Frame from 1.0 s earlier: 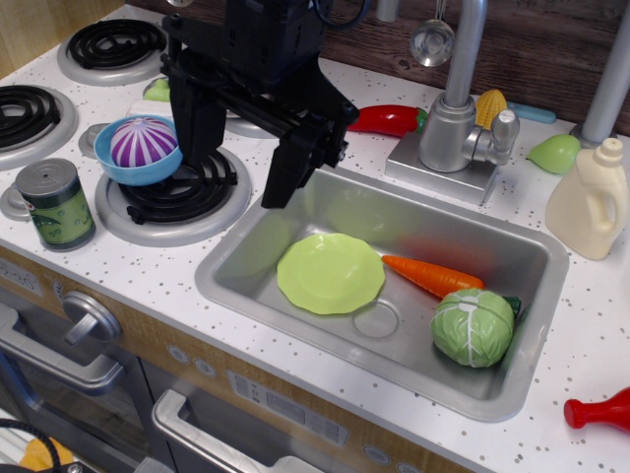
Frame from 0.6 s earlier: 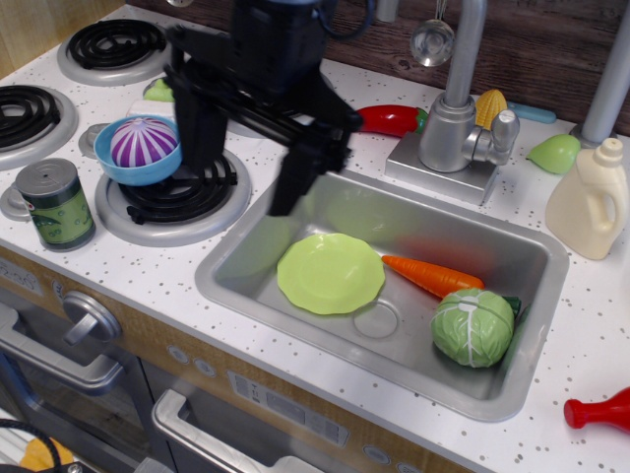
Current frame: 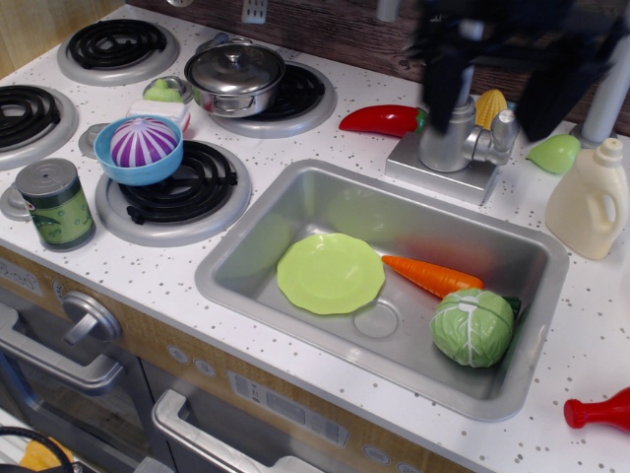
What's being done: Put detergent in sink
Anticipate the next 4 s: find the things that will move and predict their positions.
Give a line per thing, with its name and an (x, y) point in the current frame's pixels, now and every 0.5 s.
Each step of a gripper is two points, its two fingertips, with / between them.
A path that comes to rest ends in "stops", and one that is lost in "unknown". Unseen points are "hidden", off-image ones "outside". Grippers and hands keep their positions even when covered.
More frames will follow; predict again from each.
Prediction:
cream detergent bottle: (588, 202) (588, 202) (588, 202) (576, 200) (519, 192) (462, 184) (406, 175) (380, 255) (364, 303)
black robot gripper: (439, 130)/(535, 138) (575, 128)/(628, 141) (600, 150)/(628, 166) (581, 170)/(618, 181) (516, 164)/(559, 174) (452, 158)/(499, 167) (388, 152)/(440, 160) (358, 234)/(410, 242) (340, 287)/(392, 294)

